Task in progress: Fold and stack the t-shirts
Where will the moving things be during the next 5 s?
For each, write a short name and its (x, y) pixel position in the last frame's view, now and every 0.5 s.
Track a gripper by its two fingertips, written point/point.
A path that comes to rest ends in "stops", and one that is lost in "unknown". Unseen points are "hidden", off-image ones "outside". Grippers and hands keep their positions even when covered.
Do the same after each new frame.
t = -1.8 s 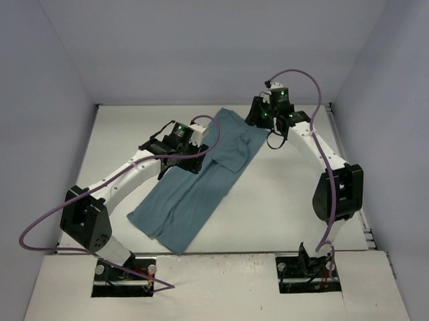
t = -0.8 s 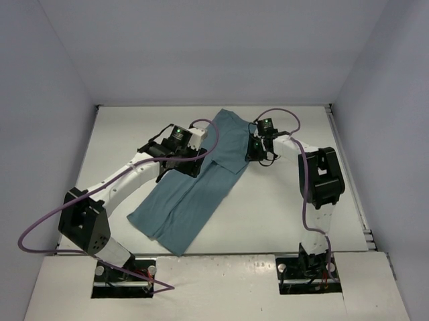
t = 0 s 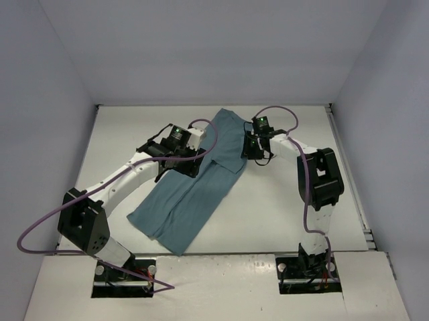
blue t-shirt: (198, 182) (198, 182) (203, 178) (208, 175) (209, 175) (210, 174) (211, 174) (230, 179) (229, 181) stops
robot's left gripper: (184, 166)/(197, 172) (175, 181)/(189, 187) (168, 194)/(181, 198) (182, 196)/(194, 200) (175, 174)/(189, 177) (166, 189)/(180, 193) (176, 202)/(189, 202) (226, 215)/(238, 214) (183, 186)/(198, 184) (194, 142)/(206, 143) (192, 143)/(203, 145)
robot's right gripper: (243, 157)/(248, 158) (257, 134)/(264, 135) (257, 136)/(261, 137) (264, 124)/(269, 125) (256, 117)/(267, 118) (235, 144)/(246, 146) (224, 137)/(237, 138) (209, 141)/(222, 138) (226, 125)/(240, 122) (251, 168)/(261, 168) (249, 189)/(257, 189)

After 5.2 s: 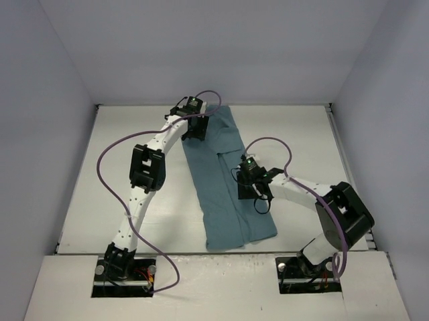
robot's left gripper: (191, 139)/(202, 141) (178, 128)/(192, 130) (187, 146)/(202, 149) (181, 163)/(196, 166) (179, 173)/(194, 175) (179, 173)/(194, 175) (178, 173)/(193, 176) (178, 173)/(193, 176) (176, 175)/(192, 178) stops
robot's right gripper: (240, 196)/(247, 196) (221, 159)/(229, 158) (223, 118)/(230, 116) (219, 124)/(227, 121) (224, 125)/(226, 124) (223, 124)/(228, 122) (233, 115)/(239, 115) (231, 117)/(236, 117) (221, 124)/(226, 124) (218, 126)/(224, 125) (215, 128)/(222, 126)

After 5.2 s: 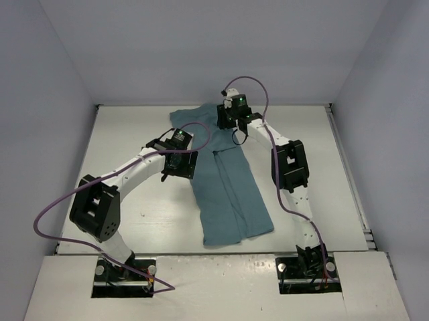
robot's right gripper: (219, 124)/(226, 122) (238, 130)/(242, 131) (232, 141)/(236, 143) (233, 144)/(237, 146) (233, 145)/(238, 146) (234, 146)/(236, 146) (234, 139)/(236, 140) (234, 146)/(236, 147) (236, 149)/(238, 149) (232, 116)/(239, 115) (228, 125)/(233, 124)

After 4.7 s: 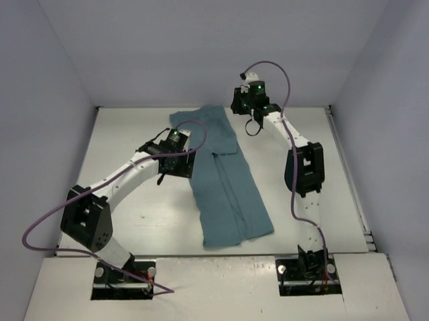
robot's left gripper: (174, 171)/(190, 174) (175, 172)/(191, 175) (175, 173)/(191, 176) (173, 177)/(189, 180) (173, 180)/(189, 183) stops
robot's right gripper: (231, 106)/(236, 106) (226, 122)/(233, 120) (223, 125)/(229, 123) (221, 124)/(227, 122) (221, 124)/(226, 121) (224, 122)/(225, 121) (227, 121)/(228, 121) (229, 120)/(231, 120) (232, 114)/(235, 113) (225, 117)/(230, 115) (225, 121)/(229, 120)

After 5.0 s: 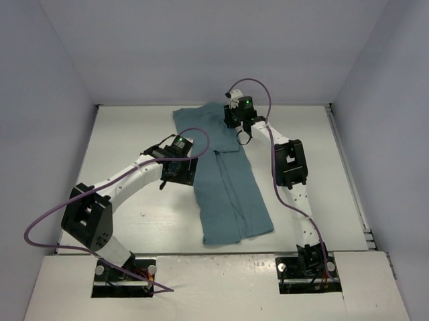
blue t-shirt: (224, 174) (224, 174) (224, 174) (224, 174) (224, 175) (224, 174) (218, 171) (204, 165) stops
robot's left gripper: (174, 181)/(190, 184) (174, 181)/(190, 184) (174, 181)/(190, 183) (174, 182)/(190, 185) (176, 182)/(192, 185) (187, 178)/(202, 182) (184, 164)/(198, 169) (163, 164)/(180, 166) (158, 211)/(175, 211) (161, 219)/(177, 218) (172, 222)/(174, 221)
robot's right gripper: (225, 122)/(229, 120) (226, 123)/(227, 123) (228, 122)/(229, 121) (233, 117)/(235, 117) (240, 126)/(246, 124) (256, 162)/(262, 162) (244, 194)/(250, 194) (239, 203)/(247, 203) (230, 212)/(242, 213) (227, 220)/(238, 222) (229, 222)/(231, 223)

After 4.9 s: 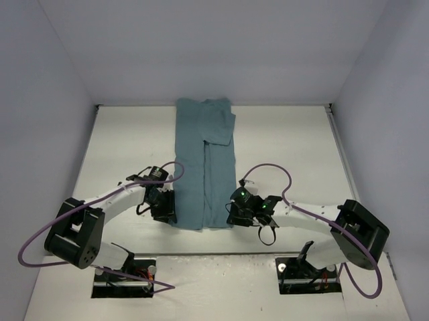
blue t-shirt: (204, 165) (207, 168) (207, 162) (207, 157) (207, 151) (208, 146) stops
robot's left gripper: (169, 221)/(175, 220) (175, 217)/(177, 217) (175, 207)/(177, 206) (176, 171)/(178, 170) (180, 164)/(182, 163) (178, 158)/(183, 155) (170, 144)/(181, 139) (182, 175)/(191, 174) (184, 179)/(191, 178) (184, 186)/(190, 186) (183, 188)/(189, 187)
robot's right gripper: (227, 221)/(233, 222) (236, 226)/(238, 227) (233, 207)/(236, 207) (231, 167)/(233, 168) (234, 156)/(236, 157) (232, 148)/(236, 149) (229, 132)/(237, 131) (227, 159)/(230, 158) (219, 170)/(222, 169) (222, 152)/(225, 151) (214, 143)/(217, 140)

